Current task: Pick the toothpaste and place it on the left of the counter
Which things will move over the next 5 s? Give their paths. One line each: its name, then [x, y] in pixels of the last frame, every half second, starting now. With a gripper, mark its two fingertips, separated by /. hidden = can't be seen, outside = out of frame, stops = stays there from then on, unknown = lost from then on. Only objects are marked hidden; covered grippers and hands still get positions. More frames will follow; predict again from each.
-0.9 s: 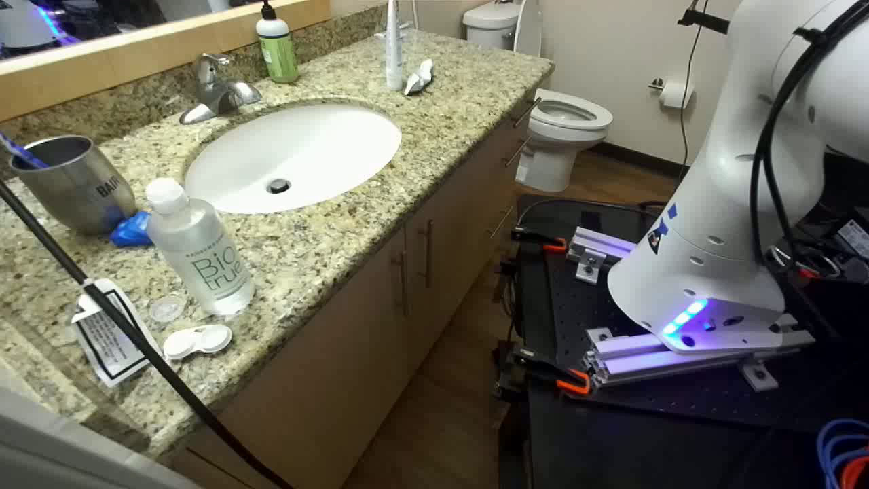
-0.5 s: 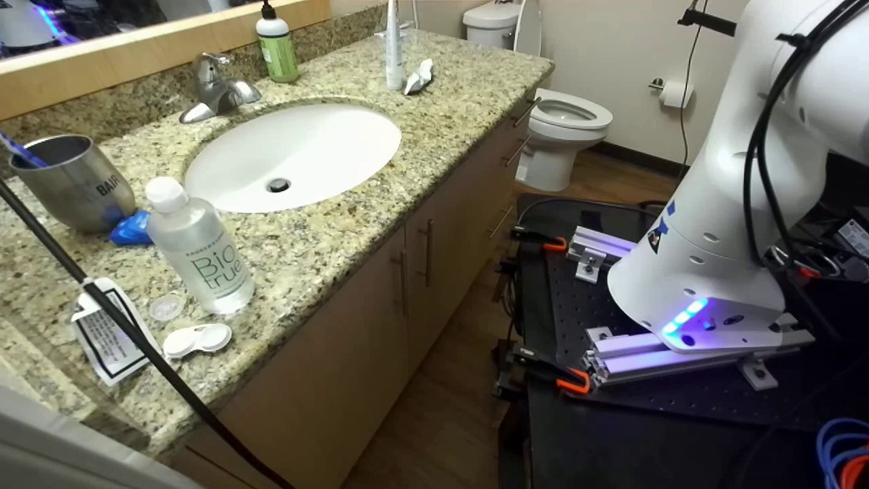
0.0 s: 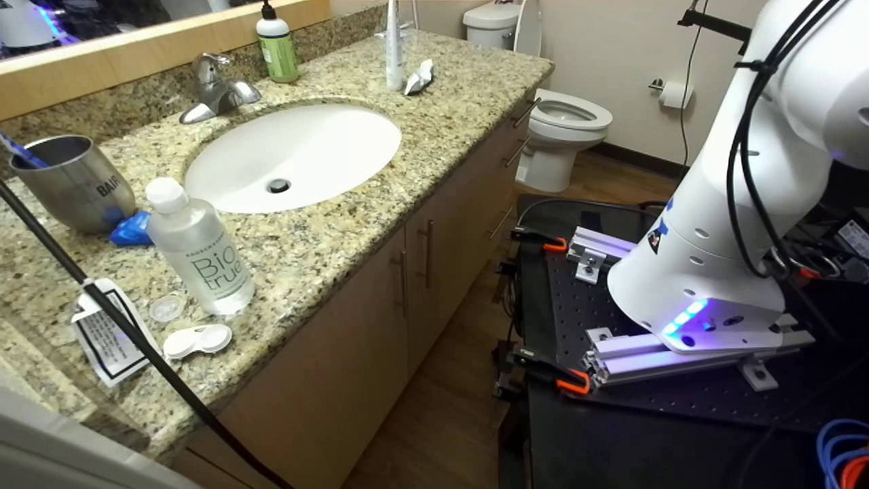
gripper: outside outside/[449, 5] [489, 4]/[462, 13] [475, 30]/[440, 35] [464, 38]/[428, 41] [450, 71]/[416, 69] [447, 79]/[418, 78] [440, 76]/[427, 75] [443, 32]/[436, 31] outside outside

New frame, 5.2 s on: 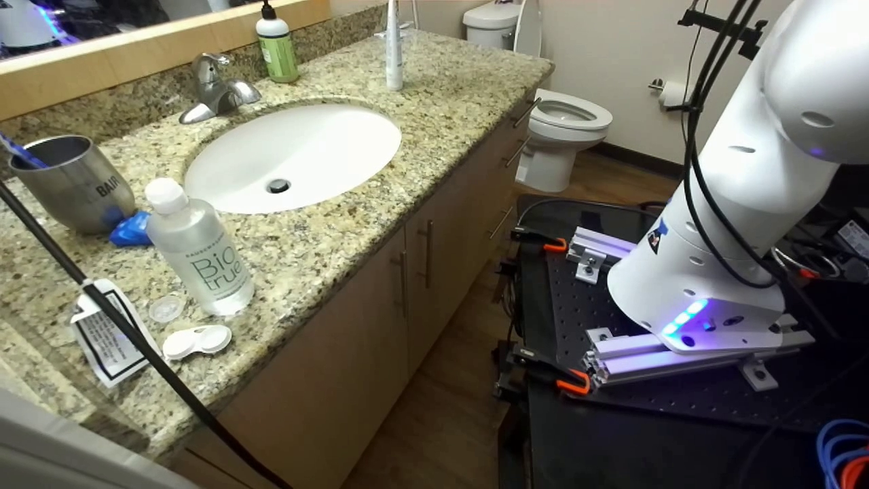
white toothpaste tube: hidden hidden hidden [274, 29] [225, 64] [196, 88] [181, 127] [146, 145] [145, 151] stops
gripper: outside outside outside [245, 14]/[236, 17] [190, 45]/[179, 48] [161, 66]/[149, 69] [155, 113]/[144, 117] [131, 121]/[119, 123] [135, 136]/[122, 138] [151, 134]/[106, 142] [129, 58]/[56, 67]

